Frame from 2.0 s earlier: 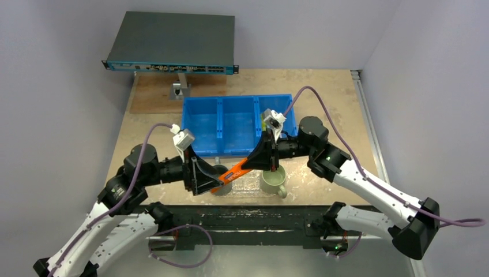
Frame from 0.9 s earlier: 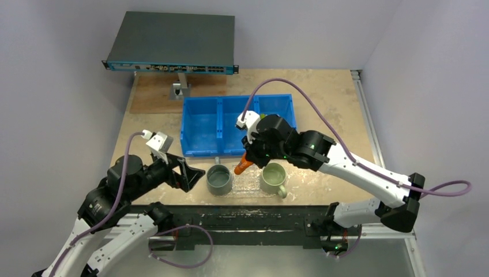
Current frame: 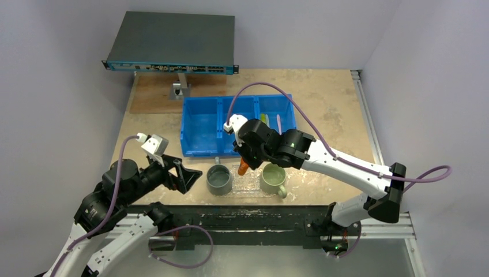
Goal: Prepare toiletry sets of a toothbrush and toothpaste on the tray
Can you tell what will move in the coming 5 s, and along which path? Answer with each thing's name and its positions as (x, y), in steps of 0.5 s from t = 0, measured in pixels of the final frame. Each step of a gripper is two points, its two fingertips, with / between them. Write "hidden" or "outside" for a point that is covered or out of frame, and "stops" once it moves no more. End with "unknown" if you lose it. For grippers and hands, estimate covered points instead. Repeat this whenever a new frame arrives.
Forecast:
robot's right gripper: (245, 158)/(245, 158) (241, 158)/(241, 158) (239, 163)/(239, 163) (239, 166)/(239, 166) (238, 167)/(239, 166) (235, 167)/(243, 159) (250, 136)/(262, 130) (260, 121)/(272, 118) (259, 117)/(268, 116) (261, 117)/(269, 116) (263, 116)/(269, 116)

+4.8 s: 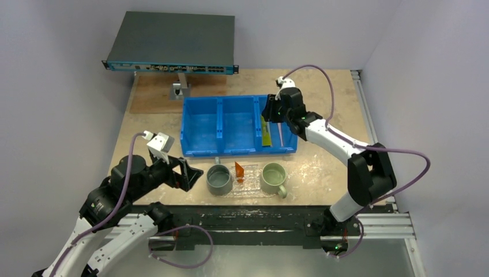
lime green toothpaste tube: (266, 130) (266, 130) (266, 130) (267, 128) (272, 114) (265, 130) (257, 150) (252, 169) (241, 182) (232, 189) hidden
robot's left gripper: (182, 160)/(202, 171) (182, 160)/(202, 171) (182, 160)/(202, 170) (182, 160)/(203, 170) (182, 160)/(203, 170) (190, 163)/(209, 174) (199, 169)/(214, 181) (200, 173)/(211, 187) (206, 181)/(214, 194) (212, 187)/(220, 197) (214, 192)/(220, 200)
robot's right gripper: (263, 113)/(270, 113) (262, 121)/(268, 121) (261, 127)/(268, 127) (263, 127)/(265, 127) (270, 113)/(271, 113) (262, 125)/(262, 125) (255, 148)/(256, 147) (247, 168)/(248, 167) (242, 187)/(242, 186) (228, 189)/(228, 187) (218, 188)/(218, 186)

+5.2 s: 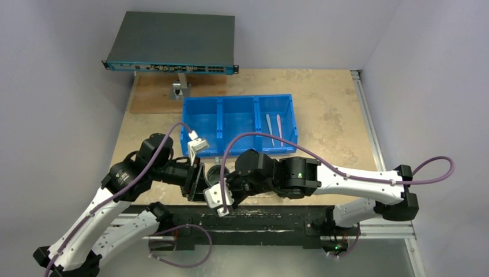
robot's left gripper: (215, 194)/(219, 199) (213, 193)/(216, 196) (209, 190)/(212, 193) (207, 187)/(210, 190) (209, 185)/(211, 189) (209, 186)/(211, 190) (208, 189)/(209, 194) (208, 190)/(209, 195) (208, 190)/(209, 196) stops
robot's right gripper: (217, 189)/(216, 186) (224, 195)/(220, 180) (230, 168)/(233, 150) (231, 169)/(233, 153) (229, 174)/(227, 159) (227, 176)/(224, 162) (229, 169)/(228, 154) (224, 179)/(222, 168) (222, 184)/(220, 174) (223, 183)/(220, 174) (221, 179)/(221, 177)

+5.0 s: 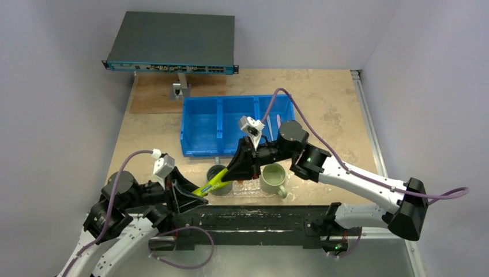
lime green toothpaste tube: (210, 185) (209, 193) (218, 192) (243, 184) (255, 172) (255, 163) (253, 164) (251, 166) (250, 167) stops
robot's left gripper: (207, 193)/(208, 199) (206, 189)/(208, 199) (200, 177)/(207, 195) (193, 169)/(207, 185) (188, 166)/(205, 181) stops
robot's right gripper: (221, 179)/(221, 177) (220, 182)/(220, 182) (231, 182)/(231, 182) (252, 177)/(252, 177) (261, 165)/(261, 165) (257, 157)/(257, 157) (254, 158)/(254, 158) (252, 158)/(252, 158) (252, 162)/(252, 162) stops

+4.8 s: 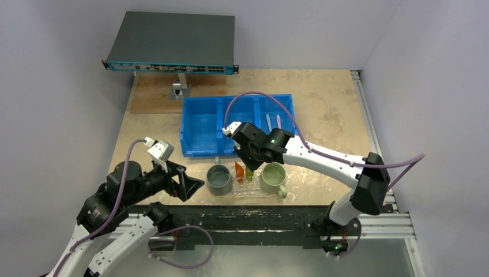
robot's right gripper: (249, 164)/(249, 164) (248, 165)/(249, 164) (247, 158)/(253, 152) (260, 133)/(270, 127) (263, 121)/(273, 117) (263, 119)/(272, 116) (264, 124)/(272, 122) (265, 126)/(273, 124) (267, 131)/(275, 129) (272, 129)/(272, 129) (273, 122)/(273, 122)

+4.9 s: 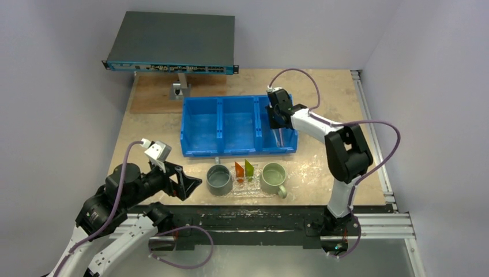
pale blue toothbrush: (274, 129) (276, 120) (263, 123) (249, 139) (238, 155) (229, 168) (222, 173) (217, 175) (216, 173) (218, 166) (221, 158)
robot's left gripper: (183, 167)/(201, 179) (184, 167)/(203, 179) (192, 167)/(209, 179) (193, 163)/(209, 172) (196, 163)/(213, 166) (203, 166)/(218, 167) (208, 170)/(218, 171) (211, 174)/(216, 174) (212, 176)/(213, 176) (206, 174)/(207, 174) (203, 160)/(203, 160)
robot's right gripper: (273, 125)/(273, 125) (276, 114)/(276, 114) (264, 117)/(265, 117) (248, 135)/(248, 135) (239, 156)/(239, 155) (231, 170)/(231, 170) (226, 174)/(226, 174) (224, 177)/(224, 177) (224, 177)/(224, 177) (226, 179)/(230, 166) (244, 154)/(254, 139)

